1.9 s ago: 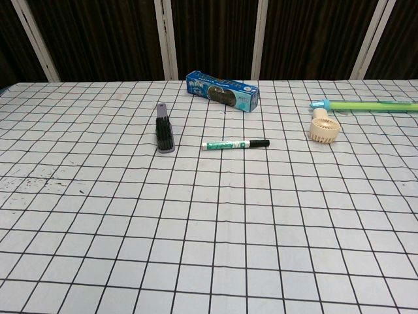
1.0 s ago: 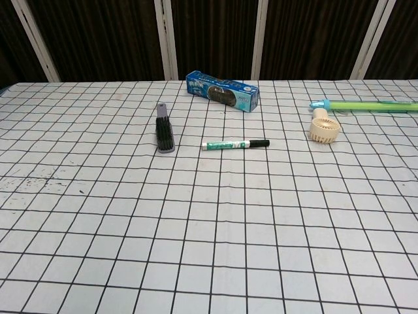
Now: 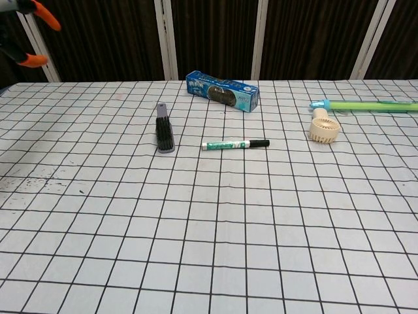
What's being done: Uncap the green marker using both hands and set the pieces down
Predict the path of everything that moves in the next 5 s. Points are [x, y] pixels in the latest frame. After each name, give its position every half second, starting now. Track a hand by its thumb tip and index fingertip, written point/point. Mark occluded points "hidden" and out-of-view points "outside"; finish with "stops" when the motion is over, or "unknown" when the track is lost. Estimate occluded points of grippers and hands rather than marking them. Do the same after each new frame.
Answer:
left robot hand: [46, 60]/[59, 29] [138, 93]/[150, 72] [191, 122]/[198, 105] [207, 137]/[210, 122] [212, 142]/[215, 128] [217, 149]/[220, 137] [220, 151]/[223, 141] [221, 152]/[224, 142] [221, 152]/[224, 142] [221, 155]/[225, 144] [220, 156]/[224, 145]

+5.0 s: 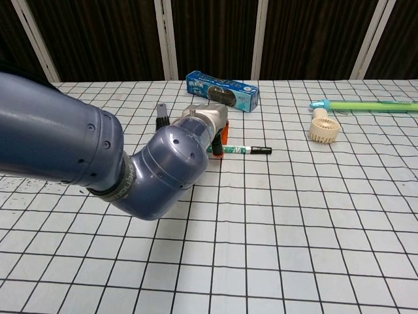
green and white marker body: [229, 149] [218, 118] [176, 66] [196, 60] [211, 59] [219, 61] [227, 65] [234, 67] [234, 68] [233, 65] [230, 68]
black marker cap: [261, 150] [253, 120] [218, 68] [239, 62] [255, 59] [265, 58] [272, 64] [280, 65] [279, 66] [278, 63] [274, 65]
left robot hand: [220, 156]/[224, 145] [208, 124]/[212, 112] [165, 69]/[170, 59] [183, 63]/[187, 53] [199, 61]/[203, 52] [208, 64]/[212, 54] [216, 69]/[219, 60] [224, 71]/[227, 61] [224, 72]/[227, 62] [222, 69]/[225, 60] [219, 72]/[222, 63]
right robot hand: outside outside outside outside [300, 68]/[292, 22] [281, 66]/[278, 35] [284, 66]/[285, 44] [278, 69]/[281, 52] [271, 71]/[275, 57] [274, 73]/[279, 57] [279, 71]/[283, 60]

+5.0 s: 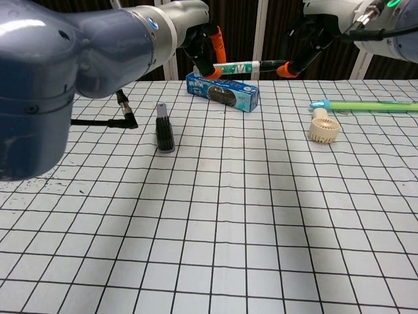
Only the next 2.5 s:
green and white marker body: [230, 68] [230, 71] [220, 76] [215, 103] [216, 146] [217, 155]
black marker cap: [274, 65] [274, 69] [293, 78] [307, 108] [305, 144] [292, 171]
left robot hand: [219, 72]/[222, 63] [220, 76]/[223, 66] [209, 80]/[212, 70] [201, 107]/[205, 97] [200, 125]/[209, 108] [178, 113]/[190, 78]
right robot hand: [279, 71]/[283, 60] [277, 74]/[282, 62] [297, 83]/[302, 72] [311, 113]/[316, 102] [311, 136]/[309, 119] [327, 137]/[322, 94]

